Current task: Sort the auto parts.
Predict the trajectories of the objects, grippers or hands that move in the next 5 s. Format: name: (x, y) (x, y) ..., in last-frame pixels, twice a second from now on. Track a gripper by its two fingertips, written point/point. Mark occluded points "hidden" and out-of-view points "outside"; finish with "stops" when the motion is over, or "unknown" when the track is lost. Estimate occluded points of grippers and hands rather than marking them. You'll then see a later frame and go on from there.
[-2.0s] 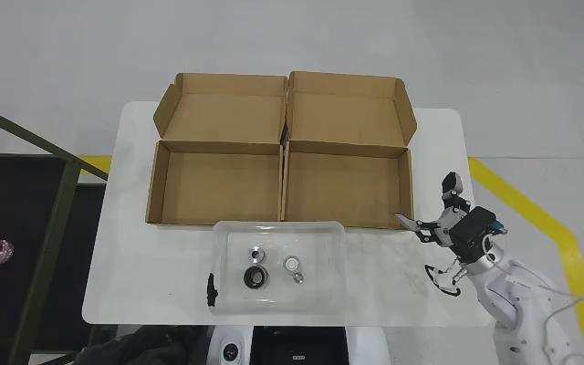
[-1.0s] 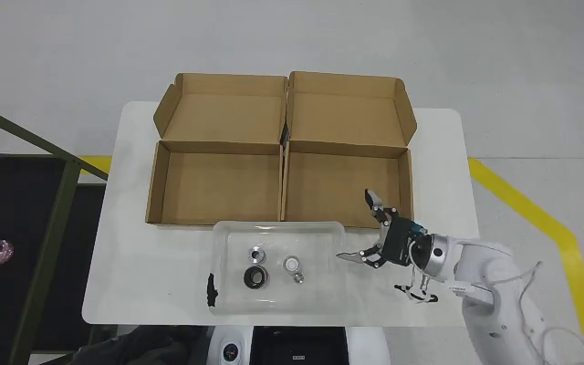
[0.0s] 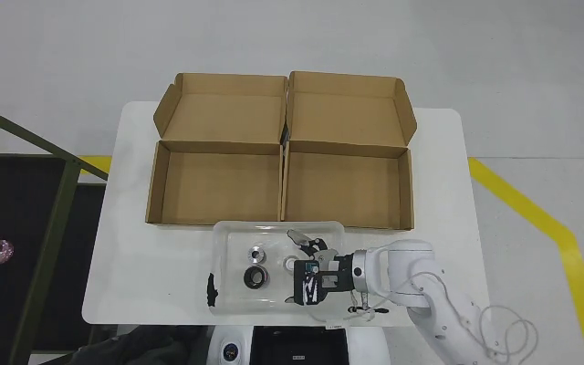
small white bottle: (291, 265) (291, 265) (291, 265) (286, 262) (290, 240) (330, 194) (330, 178) (319, 170) (312, 168) (306, 172) (303, 174)
robot's right gripper: (288, 304)/(289, 235) (289, 299)/(290, 234) (285, 281)/(286, 246) (278, 273)/(279, 253) (279, 251)/(281, 228) (320, 200)/(326, 178) (336, 181)/(344, 160) (309, 173)/(316, 155) (304, 172)/(311, 157) (299, 175)/(306, 161) (294, 188)/(313, 147)

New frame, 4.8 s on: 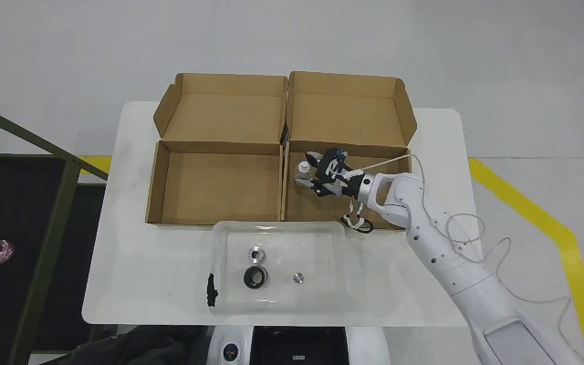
small silver metal part: (298, 277) (298, 277) (298, 277) (298, 277) hidden hidden hidden hidden hidden (276, 261) (283, 243)
robot's right gripper: (295, 182)/(307, 156) (295, 195)/(316, 141) (293, 232)/(308, 166) (290, 281)/(293, 210) (288, 304)/(285, 235) (293, 305)/(290, 241) (298, 302)/(294, 244) (293, 284)/(291, 269) (280, 274)/(280, 269) (267, 263)/(267, 257) (271, 242)/(272, 235)

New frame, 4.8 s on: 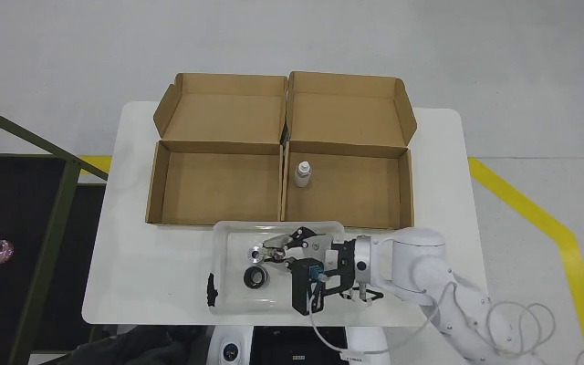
small silver metal part: (276, 254) (294, 228) (313, 205) (326, 189) (328, 182) hidden hidden hidden (327, 181) stops
robot's right gripper: (266, 254)/(266, 248) (282, 227)/(283, 220) (305, 204)/(305, 198) (319, 191)/(320, 185) (320, 183)/(321, 179) (320, 184)/(321, 180) (319, 186)/(325, 161) (311, 203)/(318, 172) (283, 239)/(286, 204) (262, 258)/(260, 227) (257, 264)/(254, 235)

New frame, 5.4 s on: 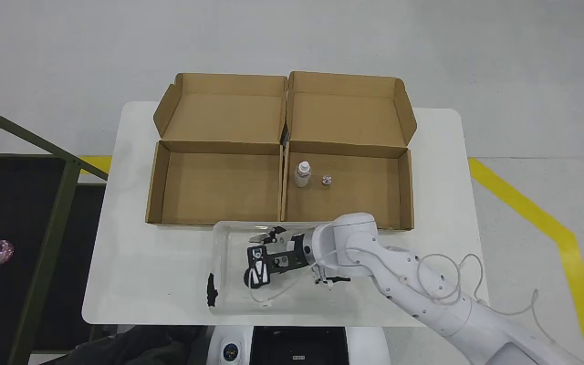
hollow silver metal cylinder: hidden hidden hidden hidden hidden hidden (238, 251) (242, 236) (246, 217) (247, 200) (241, 186)
robot's right gripper: (259, 264)/(256, 237) (258, 266)/(254, 239) (257, 270)/(253, 242) (255, 270)/(251, 243) (253, 266)/(250, 250) (244, 268)/(242, 251) (238, 264)/(235, 244) (236, 245)/(235, 224) (239, 230)/(238, 207) (239, 208)/(240, 186) (234, 193)/(235, 173)

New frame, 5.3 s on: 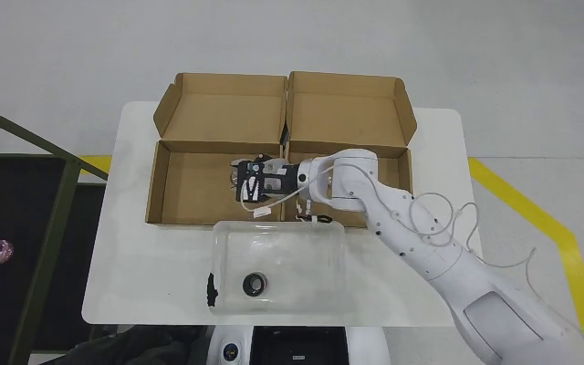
hollow silver metal cylinder: (238, 177) hidden hidden hidden hidden hidden (255, 171) stops
robot's right gripper: (234, 186)/(235, 168) (243, 176)/(244, 160) (249, 178)/(251, 163) (250, 178)/(251, 162) (247, 182)/(249, 156) (236, 189)/(239, 158) (233, 228)/(234, 186) (248, 256)/(248, 206) (252, 292)/(247, 243) (256, 304)/(249, 256) (257, 303)/(250, 261)

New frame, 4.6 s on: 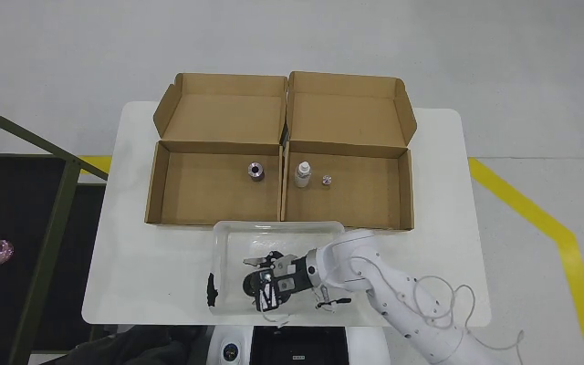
black bearing ring: (255, 285) (255, 285) (249, 282) (244, 273) (240, 261) (244, 235) (249, 213) (248, 197) (245, 190) stops
robot's right gripper: (256, 306)/(249, 259) (257, 303)/(249, 263) (249, 295)/(243, 269) (242, 290)/(237, 263) (237, 277)/(233, 247) (239, 250)/(239, 219) (241, 231)/(244, 199) (240, 212)/(244, 182) (238, 204)/(242, 177) (241, 201)/(245, 177) (245, 204)/(248, 181)

